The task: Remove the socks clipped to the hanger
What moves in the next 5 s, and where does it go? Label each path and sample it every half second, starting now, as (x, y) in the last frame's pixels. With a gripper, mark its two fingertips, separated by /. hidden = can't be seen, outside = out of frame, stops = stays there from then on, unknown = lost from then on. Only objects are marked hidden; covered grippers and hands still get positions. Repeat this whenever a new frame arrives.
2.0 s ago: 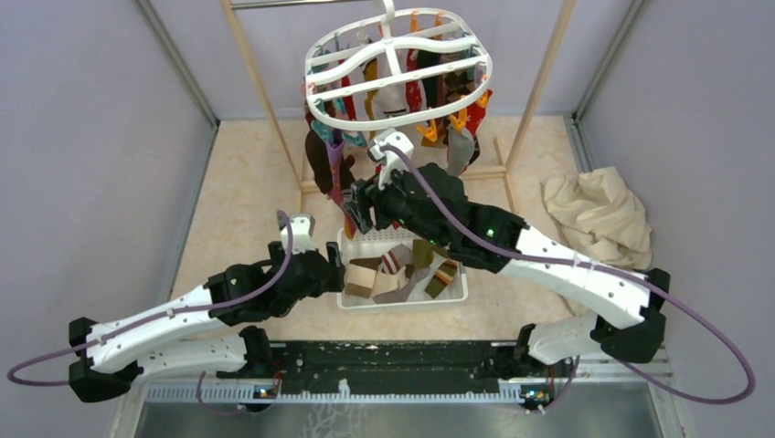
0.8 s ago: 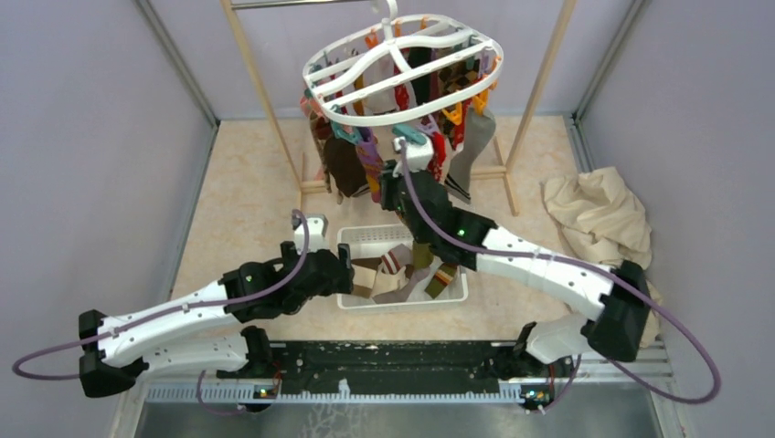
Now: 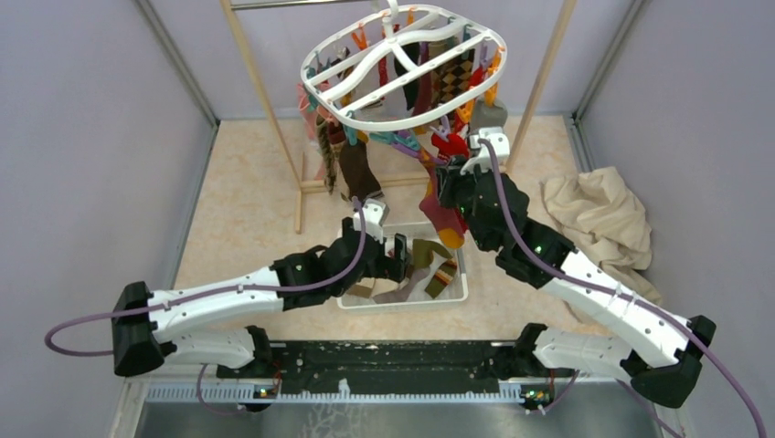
dark brown sock: (358, 172) (380, 185) (391, 188) (394, 184) (398, 181) (398, 180) (398, 179) (393, 184) (389, 188) (388, 192) (387, 195)
purple and maroon sock with orange toe: (441, 202) (460, 187) (466, 180) (464, 180) (462, 180) (461, 180) (461, 180) (461, 180) (456, 180) (430, 183) (413, 183)
tan argyle sock: (326, 157) (340, 163) (348, 167) (350, 170) (353, 172) (352, 174) (351, 174) (349, 173) (346, 172) stops
beige sock with olive and maroon stripes: (339, 155) (356, 163) (365, 167) (369, 168) (372, 168) (372, 168) (372, 168) (369, 166) (367, 165) (369, 165) (361, 165)
red patterned sock: (452, 152) (470, 142) (477, 137) (478, 137) (478, 136) (478, 136) (478, 136) (478, 136) (477, 139) (467, 151) (456, 162)
robot's left gripper: (376, 244)/(410, 255) (364, 237)/(398, 247) (364, 245)/(397, 256) (384, 237)/(416, 253) (383, 225)/(416, 240) (381, 216)/(414, 228) (391, 206)/(417, 216) (398, 211)/(398, 211) (382, 210)/(382, 210) (380, 218)/(380, 218) (391, 219)/(391, 219)
robot's right gripper: (438, 165)/(443, 165) (459, 157)/(464, 157) (474, 149)/(479, 149) (465, 151)/(470, 151) (464, 153)/(469, 153) (465, 152)/(470, 152) (465, 153)/(470, 153) (466, 153)/(471, 153) (463, 154)/(469, 154) (456, 158)/(473, 157) (457, 149)/(474, 143)

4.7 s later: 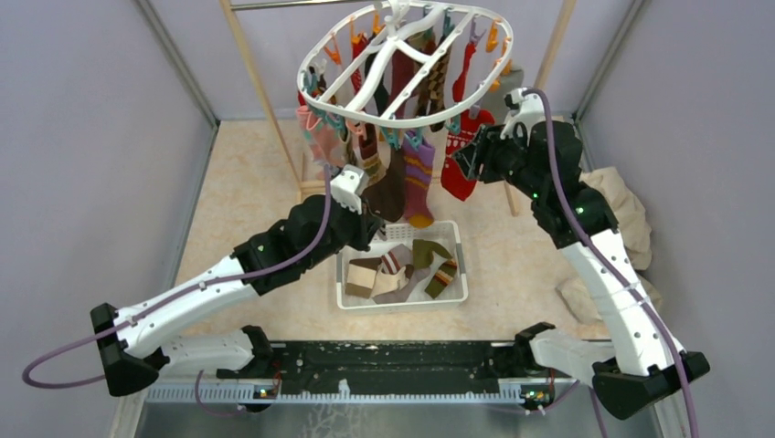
dark brown sock: (387, 194) (387, 196) (387, 197) (388, 197) (389, 197) (398, 196) (409, 192) (418, 191) (404, 195) (380, 195) (360, 196)
purple and maroon sock with orange toe: (418, 184) (410, 183) (403, 184) (407, 187) (410, 191) (420, 190) (436, 182) (451, 173) (424, 175) (388, 177) (369, 184)
tan argyle sock: (348, 171) (337, 167) (333, 167) (338, 169) (342, 172) (349, 175) (363, 175) (373, 173) (349, 170) (328, 160) (330, 151)
beige sock with olive and maroon stripes: (369, 166) (355, 164) (349, 164) (356, 166) (363, 167) (376, 168) (392, 166) (397, 165) (371, 169) (345, 168) (345, 160)
red patterned sock: (463, 157) (450, 166) (445, 170) (453, 167) (460, 164) (469, 149) (479, 132) (489, 129) (471, 155) (442, 172) (419, 175)
robot's left gripper: (382, 220)/(382, 220) (404, 225)/(404, 225) (410, 232)/(410, 232) (405, 231)/(405, 231) (397, 231)/(397, 231) (398, 232)/(398, 232) (406, 231)/(406, 231) (417, 231)/(417, 231) (416, 232)/(416, 232) (410, 238)/(410, 238) (367, 240)/(367, 240)
robot's right gripper: (455, 152)/(472, 150) (450, 151)/(463, 144) (406, 159)/(413, 149) (389, 124)/(401, 118) (417, 109)/(433, 106) (466, 86)/(483, 87) (474, 65)/(490, 67) (509, 16)/(528, 20) (505, 58)/(525, 61) (484, 97)/(500, 91) (412, 162)/(420, 153)

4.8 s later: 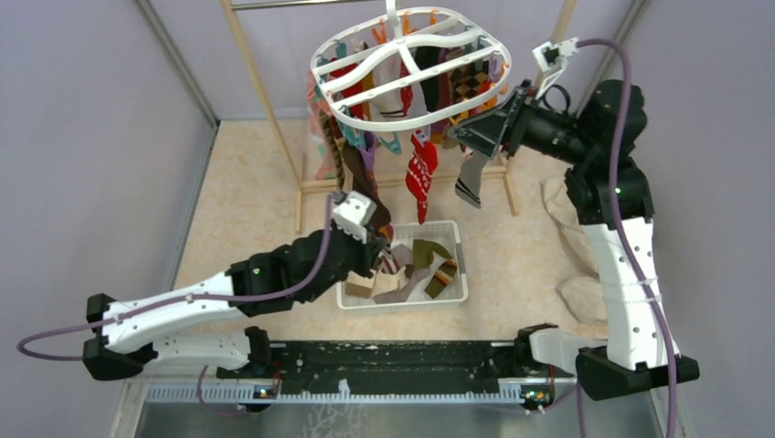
dark brown sock: (367, 195) (346, 197) (326, 200) (321, 201) (328, 201) (338, 199) (345, 200) (347, 202) stops
red patterned sock: (420, 175) (417, 175) (414, 175) (416, 175) (421, 173) (427, 171) (437, 167) stops
robot's left gripper: (386, 240)/(386, 240) (336, 243)/(336, 243) (316, 240)/(316, 240) (325, 242)/(325, 242) (337, 245)/(337, 245) (333, 243)/(352, 249) (321, 208)/(358, 217) (315, 175)/(346, 178) (330, 150)/(350, 153) (329, 139)/(349, 144) (336, 141)/(355, 146)
robot's right gripper: (447, 130)/(457, 123) (371, 209)/(380, 198) (340, 229)/(353, 218) (326, 226)/(338, 219) (321, 226)/(334, 222) (332, 222)/(333, 222) (341, 225)/(341, 225) (342, 227)/(342, 227) stops

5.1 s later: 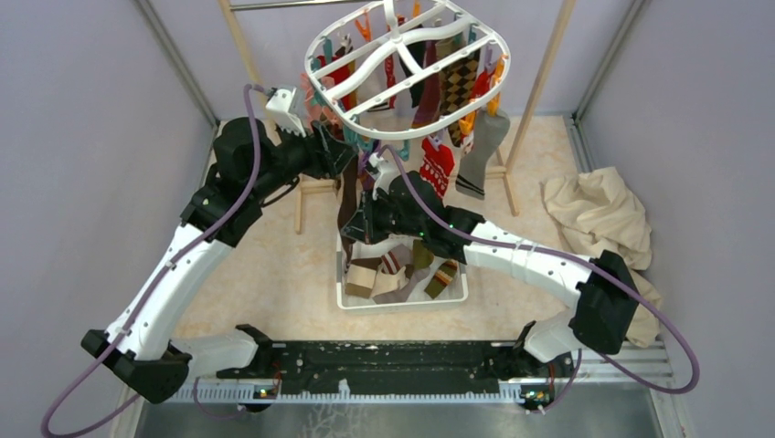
dark brown sock: (349, 206) (350, 207) (350, 208) (350, 208) (352, 244) (374, 261) (388, 275) (395, 277) stops
purple and maroon sock with orange toe: (372, 194) (372, 194) (372, 194) (372, 194) (371, 191) (381, 190) (391, 193) (418, 180) (416, 178) (406, 182) (406, 184)
tan argyle sock: (337, 157) (337, 158) (338, 159) (338, 159) (337, 160) (339, 162) (344, 168) (357, 177) (351, 173) (341, 168) (337, 165)
beige sock with olive and maroon stripes: (348, 163) (348, 164) (348, 165) (348, 165) (346, 170) (351, 172) (358, 173) (371, 175) (367, 167) stops
red patterned sock: (437, 171) (438, 172) (440, 173) (442, 173) (435, 173) (438, 175) (452, 171) (475, 157) (471, 154) (457, 159) (447, 162)
robot's left gripper: (338, 142)/(356, 147) (342, 141)/(358, 144) (347, 136)/(364, 140) (348, 132)/(364, 135) (353, 131)/(360, 132) (355, 132)/(362, 133) (377, 136)/(385, 138) (374, 145)/(406, 160) (322, 150)/(358, 163) (295, 169)/(334, 175) (290, 177)/(329, 183)
robot's right gripper: (343, 231)/(343, 231) (343, 232)/(343, 232) (344, 235)/(345, 234) (344, 234)/(345, 234) (347, 240)/(348, 240) (370, 261)/(371, 260) (391, 265)/(403, 261) (382, 249)/(401, 239) (360, 216)/(380, 209) (343, 191)/(368, 186) (375, 170)/(378, 170)

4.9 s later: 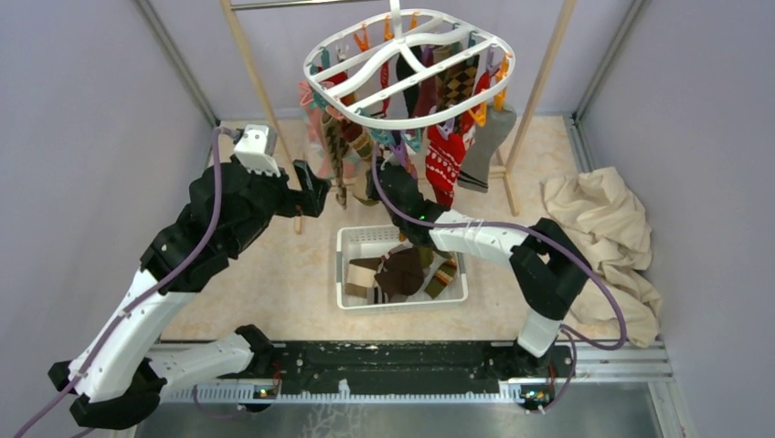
white round clip hanger: (408, 71) (412, 68) (415, 66) (416, 65) (416, 65) (417, 65) (418, 63) (418, 57) (418, 56) (420, 58) (420, 63)
purple and maroon sock with orange toe: (401, 185) (440, 173) (480, 162) (484, 161) (485, 162) (487, 162) (501, 155) (525, 147) (548, 147) (548, 125) (491, 149)
tan argyle sock: (335, 165) (349, 169) (362, 173) (365, 174) (365, 175) (366, 175) (368, 174) (391, 190) (406, 199) (395, 202) (386, 202)
beige sock with olive and maroon stripes: (361, 162) (385, 163) (409, 164) (414, 166) (416, 168) (419, 169) (432, 166) (454, 163) (461, 160) (422, 162) (396, 167)
red patterned sock: (444, 165) (464, 149) (484, 133) (492, 132) (495, 133) (499, 134) (489, 129) (505, 116) (494, 115) (495, 119) (491, 141)
robot's left gripper: (289, 176)/(328, 181) (299, 189)/(337, 195) (331, 206)/(364, 214) (359, 205)/(390, 213) (362, 201)/(381, 203) (370, 203)/(370, 203) (369, 196)/(369, 196) (399, 222)/(399, 222) (424, 231)/(424, 231) (404, 240)/(404, 240) (399, 239)/(399, 239)
robot's right gripper: (368, 172)/(374, 171) (399, 176)/(401, 176) (423, 182)/(424, 182) (429, 193)/(430, 193) (431, 194)/(433, 193) (435, 192)/(436, 192) (448, 185)/(450, 184) (469, 180)/(470, 180) (480, 172)/(481, 172) (474, 170)/(488, 172) (455, 169)/(466, 167)

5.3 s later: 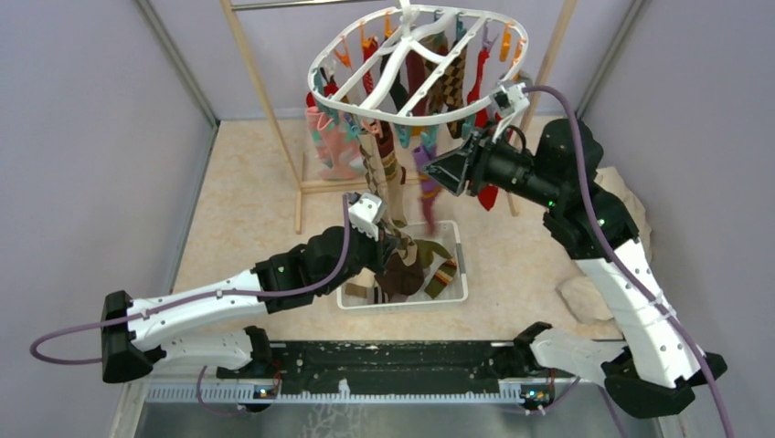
white round clip hanger: (418, 67) (419, 69) (418, 64) (417, 65) (417, 66) (416, 65) (416, 64) (417, 65) (416, 65) (412, 62) (403, 58)
purple and maroon sock with orange toe: (427, 188) (394, 186) (453, 199) (435, 197) (426, 197) (430, 185) (440, 183) (438, 182) (436, 182) (438, 177) (463, 167)
tan argyle sock: (384, 200) (383, 201) (373, 210) (363, 210) (359, 209) (360, 210) (360, 211) (361, 221) (369, 249) (380, 271) (385, 272)
red patterned sock: (487, 163) (468, 158) (495, 143) (489, 145) (485, 147) (483, 148) (489, 147) (487, 145) (487, 149) (486, 140) (492, 117)
robot's left gripper: (399, 239)/(399, 239) (399, 239)/(399, 239) (387, 243)/(387, 243) (371, 246)/(371, 246) (367, 248)/(367, 248) (369, 249)/(369, 249) (370, 251)/(370, 251) (371, 252)/(371, 252) (372, 252)/(372, 252) (377, 254)/(377, 254) (388, 255)/(388, 255)
robot's right gripper: (422, 166)/(431, 160) (354, 174)/(364, 167) (336, 163)/(350, 156) (333, 142)/(351, 136) (339, 137)/(358, 131) (329, 136)/(351, 129) (339, 129)/(364, 123) (338, 127)/(362, 122) (342, 121)/(353, 118) (346, 129)/(355, 127) (353, 141)/(376, 136)

